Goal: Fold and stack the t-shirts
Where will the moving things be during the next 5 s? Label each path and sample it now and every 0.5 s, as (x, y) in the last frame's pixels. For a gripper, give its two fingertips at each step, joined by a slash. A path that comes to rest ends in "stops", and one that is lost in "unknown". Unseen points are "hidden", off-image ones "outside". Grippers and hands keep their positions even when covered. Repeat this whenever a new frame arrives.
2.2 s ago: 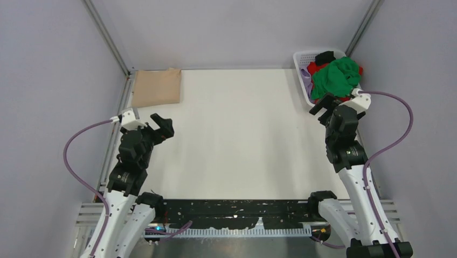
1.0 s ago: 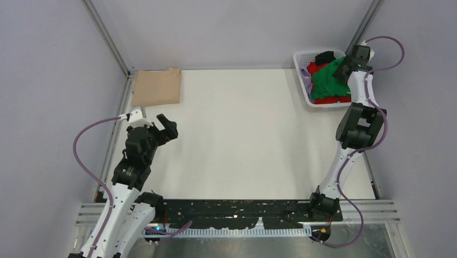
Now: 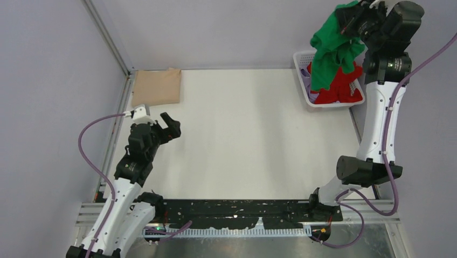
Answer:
green t-shirt: (333, 44) (240, 91) (246, 148) (246, 148) (246, 148) (245, 147) (245, 134) (255, 111) (258, 129) (251, 138) (250, 138)
robot's left gripper: (158, 130)/(176, 122) (157, 131)/(175, 123) (167, 137)/(184, 129) (196, 166)/(212, 164) (212, 186)/(226, 189) (225, 181)/(225, 181) (194, 143)/(194, 143) (160, 116)/(160, 116) (158, 110)/(158, 110) (160, 125)/(179, 117) (201, 129)/(218, 126)
robot's right gripper: (337, 11)/(337, 11) (267, 68)/(268, 66) (283, 115)/(304, 113) (259, 135)/(276, 131) (242, 128)/(258, 121) (251, 129)/(254, 128) (272, 101)/(273, 101) (305, 83)/(306, 83) (306, 90)/(307, 90) (271, 114)/(290, 117) (302, 125)/(319, 135)

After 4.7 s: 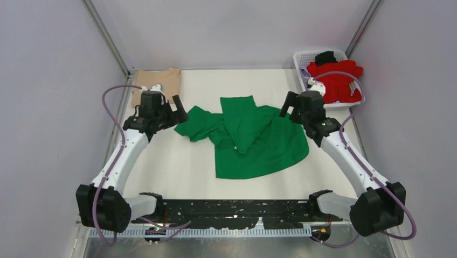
green t-shirt: (250, 138) (250, 138) (248, 142) (237, 156) (231, 163) (231, 163) (231, 163) (231, 162) (227, 138) (215, 104) (203, 138)
robot's left gripper: (169, 124)/(187, 117) (208, 118)/(225, 114) (223, 128)/(238, 124) (207, 167)/(223, 163) (187, 144)/(205, 138) (187, 148)/(201, 142) (199, 139)/(199, 139) (196, 129)/(196, 129) (184, 107)/(184, 107) (116, 82)/(116, 82) (48, 101)/(48, 101)
robot's right gripper: (283, 109)/(303, 114) (300, 128)/(317, 138) (284, 131)/(300, 139) (270, 143)/(287, 147) (286, 128)/(303, 135) (284, 133)/(301, 140) (281, 135)/(297, 141) (283, 141)/(296, 146) (287, 124)/(287, 124) (313, 86)/(313, 85) (354, 108)/(355, 108)

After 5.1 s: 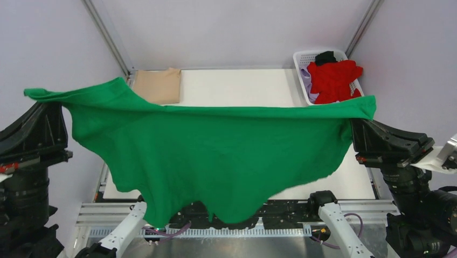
green t-shirt: (202, 148) (230, 138) (233, 150) (233, 150) (233, 148) (236, 138) (238, 136) (238, 136) (237, 135) (235, 131) (233, 128)
robot's left gripper: (54, 92)/(54, 92) (166, 58)/(166, 58) (179, 92)/(198, 90) (182, 133)/(200, 128) (187, 145)/(204, 138) (188, 123)/(204, 116) (190, 115)/(206, 108) (190, 132)/(209, 127) (191, 137)/(208, 129) (188, 128)/(204, 120) (174, 155)/(194, 148)
robot's right gripper: (350, 107)/(351, 107) (304, 90)/(305, 90) (279, 104)/(297, 106) (266, 124)/(283, 126) (264, 134)/(281, 137) (269, 111)/(284, 117) (270, 106)/(286, 112) (271, 123)/(289, 127) (272, 138)/(289, 143) (269, 129)/(286, 134) (290, 120)/(308, 128)

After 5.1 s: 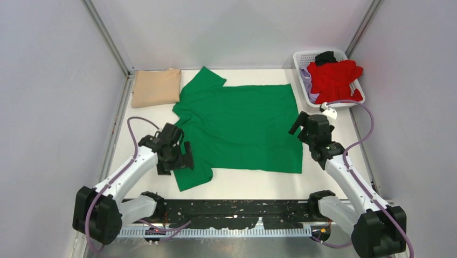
robot's left gripper: (171, 174)/(191, 168) (177, 186)/(188, 182) (182, 187)/(188, 185) (188, 190)/(188, 190) (186, 194)/(186, 194) (186, 195)/(186, 195) (186, 196)/(186, 196) (187, 203)/(187, 203) (201, 181)/(201, 181) (201, 146)/(201, 146) (194, 125)/(194, 125)
robot's right gripper: (292, 126)/(310, 135) (291, 131)/(309, 139) (290, 132)/(308, 140) (294, 135)/(312, 143) (297, 151)/(312, 160) (294, 165)/(302, 170) (297, 169)/(299, 170) (300, 173)/(300, 173) (295, 161)/(295, 161) (294, 145)/(294, 145) (297, 135)/(298, 135)

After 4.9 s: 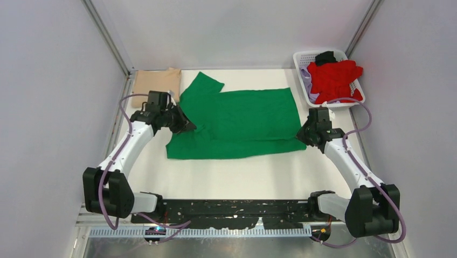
green t-shirt: (233, 121) (234, 120) (234, 120) (234, 120) (236, 126) (242, 140) (243, 152) (243, 160) stops
robot's left gripper: (195, 128)/(195, 128) (192, 118)/(192, 118) (181, 105)/(196, 95) (192, 127)/(207, 118) (200, 142)/(215, 135) (204, 165)/(221, 160) (204, 175)/(221, 171) (203, 181)/(221, 177) (198, 178)/(216, 174) (197, 118)/(216, 113) (204, 96)/(219, 91)
robot's right gripper: (297, 136)/(297, 136) (297, 130)/(297, 130) (291, 110)/(306, 121) (265, 128)/(282, 132) (260, 136)/(278, 138) (271, 158)/(289, 160) (273, 175)/(293, 176) (275, 183)/(295, 184) (273, 174)/(293, 174) (282, 140)/(301, 145) (289, 132)/(307, 140)

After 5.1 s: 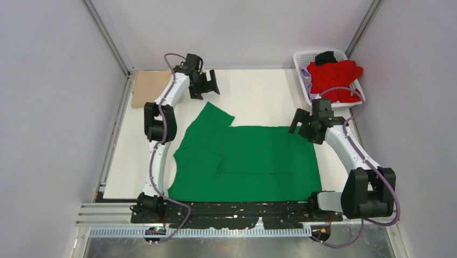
green t-shirt: (242, 162) (242, 162) (242, 162) (242, 162) (242, 162) (242, 162) (242, 161) (241, 159) (239, 155) stops
robot's left gripper: (204, 99)/(220, 93) (208, 106)/(223, 99) (202, 107)/(218, 103) (202, 103)/(217, 99) (207, 109)/(220, 106) (211, 112)/(215, 111) (212, 111)/(212, 111) (203, 108)/(203, 108) (199, 100)/(199, 100) (201, 105)/(201, 105) (203, 105)/(203, 105)
robot's right gripper: (289, 132)/(307, 139) (288, 132)/(306, 139) (289, 133)/(306, 140) (292, 132)/(310, 140) (292, 133)/(310, 141) (292, 133)/(310, 141) (294, 133)/(313, 141) (293, 120)/(311, 127) (293, 114)/(308, 120) (293, 117)/(305, 121) (298, 120)/(300, 121)

